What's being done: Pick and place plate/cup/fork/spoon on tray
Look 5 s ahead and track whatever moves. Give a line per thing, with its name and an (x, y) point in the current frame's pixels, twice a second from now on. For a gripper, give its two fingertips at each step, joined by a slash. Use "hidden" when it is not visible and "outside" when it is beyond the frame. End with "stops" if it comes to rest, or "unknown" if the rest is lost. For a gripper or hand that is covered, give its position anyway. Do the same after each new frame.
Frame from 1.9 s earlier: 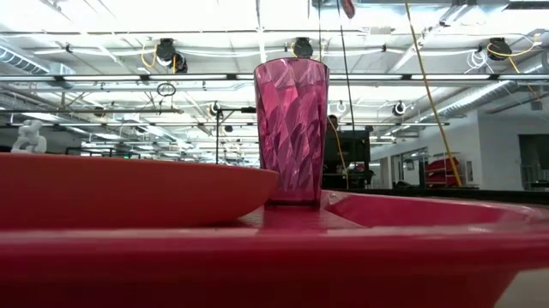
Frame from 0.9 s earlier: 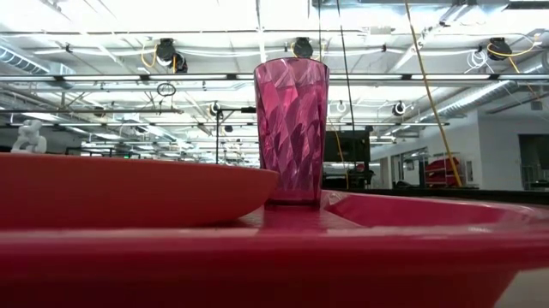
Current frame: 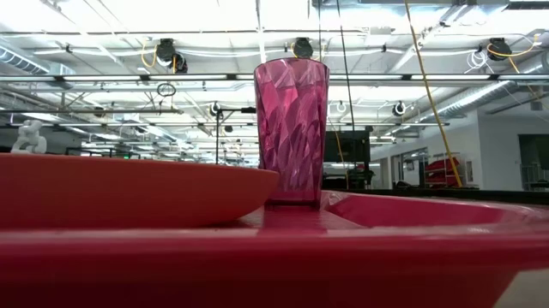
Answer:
fork with red handle: hidden hidden hidden hidden hidden hidden (244, 2) (225, 2) (203, 2) (149, 4) (84, 14)

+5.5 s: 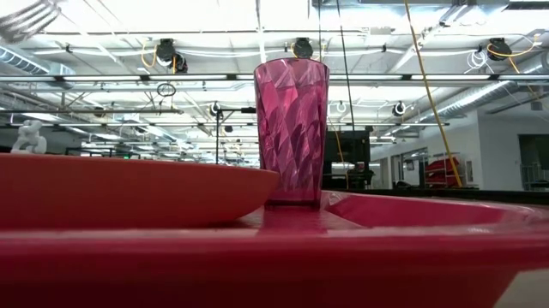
fork with red handle: (19, 24) (7, 92) (16, 137) hidden hidden hidden hidden hidden hidden hidden hidden
red-orange plate: (120, 192) (120, 192) (127, 192) (133, 192) (134, 192) (134, 192) (139, 193) stops

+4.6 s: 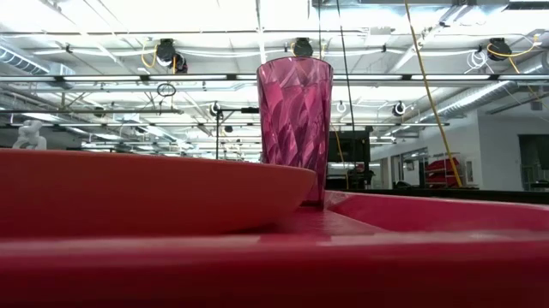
robot's left gripper: outside outside outside outside outside (155, 13)/(154, 10) stops

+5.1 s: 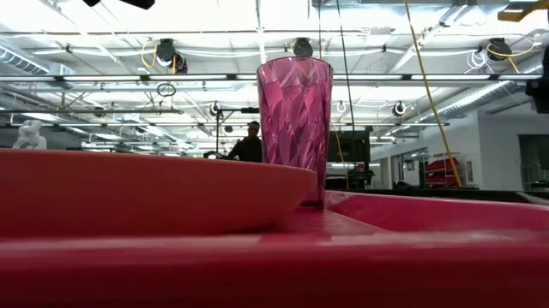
spoon with orange handle: (540, 201) (491, 130) (480, 10) (420, 6) (359, 2) (346, 3) (335, 4) hidden hidden hidden hidden
robot's left gripper: (156, 11)/(155, 9) outside outside outside outside (325, 0)/outside (342, 4)/outside outside outside outside outside
robot's right gripper: outside (471, 137)/(473, 138) outside outside outside outside outside outside outside outside outside

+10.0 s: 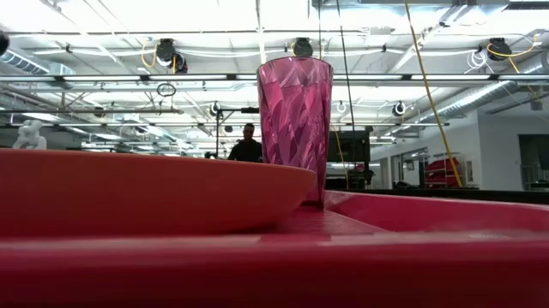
spoon with orange handle: hidden (26, 58) (12, 96) (2, 135) hidden hidden hidden hidden hidden hidden hidden
red-orange plate: (142, 194) (142, 194) (142, 194) (142, 194) (142, 194) (142, 194) (145, 195) (156, 198) stops
dark pink tray: (278, 257) (278, 257) (278, 257) (278, 257) (278, 257) (278, 257) (280, 258) (290, 263) stops

